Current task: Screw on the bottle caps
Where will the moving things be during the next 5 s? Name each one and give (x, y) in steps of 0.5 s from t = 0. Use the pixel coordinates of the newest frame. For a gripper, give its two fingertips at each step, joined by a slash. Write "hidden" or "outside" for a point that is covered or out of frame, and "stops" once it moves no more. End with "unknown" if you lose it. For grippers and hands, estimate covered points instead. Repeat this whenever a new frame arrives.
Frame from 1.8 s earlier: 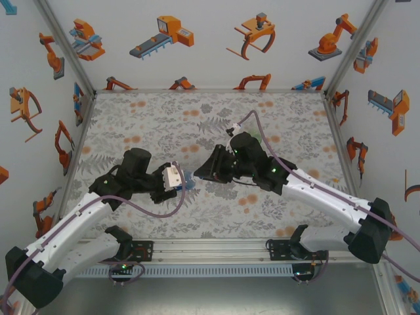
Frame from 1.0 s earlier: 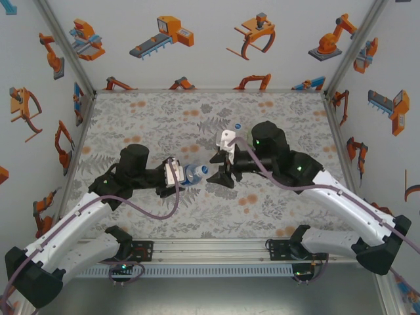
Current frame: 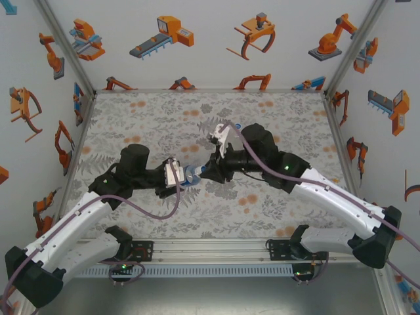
robot's right gripper: (197, 166)/(200, 159) (202, 155)/(208, 158) (206, 148)/(214, 142) (201, 175)/(201, 159) (200, 180)/(200, 168) (200, 179)/(199, 168) (198, 165)/(201, 159) (200, 152)/(205, 154) (199, 161)/(207, 151) (200, 178)/(201, 162) (199, 178)/(199, 165)

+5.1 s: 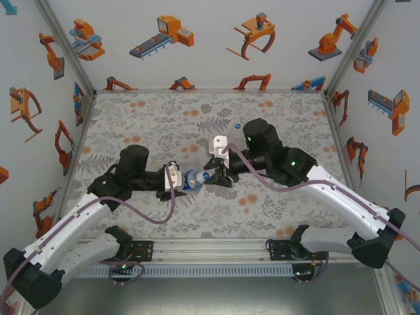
white and blue bottle cap: (205, 176) (205, 176) (202, 173) (199, 169) (203, 173) (205, 176) (205, 177) (201, 174) (203, 172) (205, 176) (206, 178)
robot's right gripper: (199, 178)/(199, 165) (199, 178)/(199, 164) (198, 172)/(199, 165) (202, 155)/(207, 157) (203, 153)/(212, 145) (200, 176)/(200, 161) (199, 179)/(198, 166) (198, 163)/(202, 159) (202, 154)/(209, 158) (203, 164)/(208, 151) (203, 181)/(202, 165)

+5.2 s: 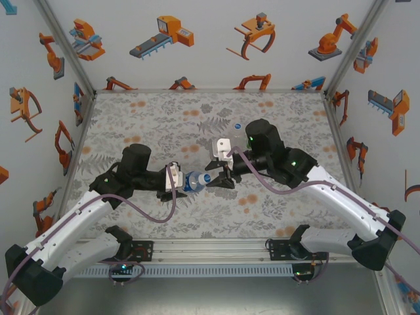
water bottle with blue label: (194, 182) (194, 181) (190, 177) (191, 172) (200, 160) (213, 144) (216, 139) stops
white and blue bottle cap: (206, 179) (205, 177) (201, 172) (201, 166) (205, 153) (213, 136) (217, 131) stops
robot's left gripper: (191, 178)/(191, 192) (191, 178)/(191, 192) (186, 174)/(188, 188) (182, 164)/(187, 188) (181, 158)/(188, 184) (180, 156)/(189, 181) (181, 156)/(189, 181) (181, 156)/(189, 181) (174, 142)/(188, 165) (139, 145)/(161, 153) (123, 155)/(146, 157)
robot's right gripper: (202, 181)/(201, 167) (200, 179)/(199, 170) (200, 160)/(204, 158) (202, 154)/(206, 157) (206, 140)/(213, 141) (209, 125)/(215, 123) (209, 122)/(216, 120) (210, 122)/(217, 120) (215, 113)/(229, 109) (271, 124)/(296, 124) (280, 153)/(303, 155)

